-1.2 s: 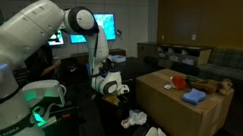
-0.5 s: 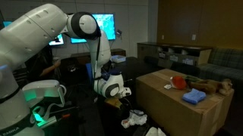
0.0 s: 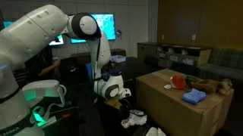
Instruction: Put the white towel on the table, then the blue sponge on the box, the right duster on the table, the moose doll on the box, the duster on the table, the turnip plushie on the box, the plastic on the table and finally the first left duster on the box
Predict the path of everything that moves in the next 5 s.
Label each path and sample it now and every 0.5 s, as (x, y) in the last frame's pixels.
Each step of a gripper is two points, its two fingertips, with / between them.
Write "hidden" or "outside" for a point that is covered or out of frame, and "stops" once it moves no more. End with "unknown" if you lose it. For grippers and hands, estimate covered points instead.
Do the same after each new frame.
dark grey duster: (121, 113) (122, 112) (121, 106) (121, 99) (127, 88) (134, 76) (141, 71) (147, 75) (151, 78) (153, 77) (153, 77)
gripper: (125, 115)/(118, 112) (124, 115)/(119, 113) (125, 111)/(119, 109) (125, 102)/(120, 100) (129, 90)/(123, 88) (138, 77)/(131, 75) (147, 71)/(140, 70) (153, 77)/(147, 76) (156, 79)/(150, 77) (160, 77)/(150, 75) (161, 74)/(150, 72)

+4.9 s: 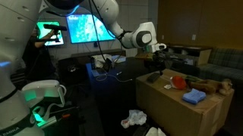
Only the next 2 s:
gripper: (162, 75)/(151, 73) (153, 67)/(141, 65) (125, 52)/(117, 50) (100, 44)/(96, 42) (104, 58)/(100, 55)

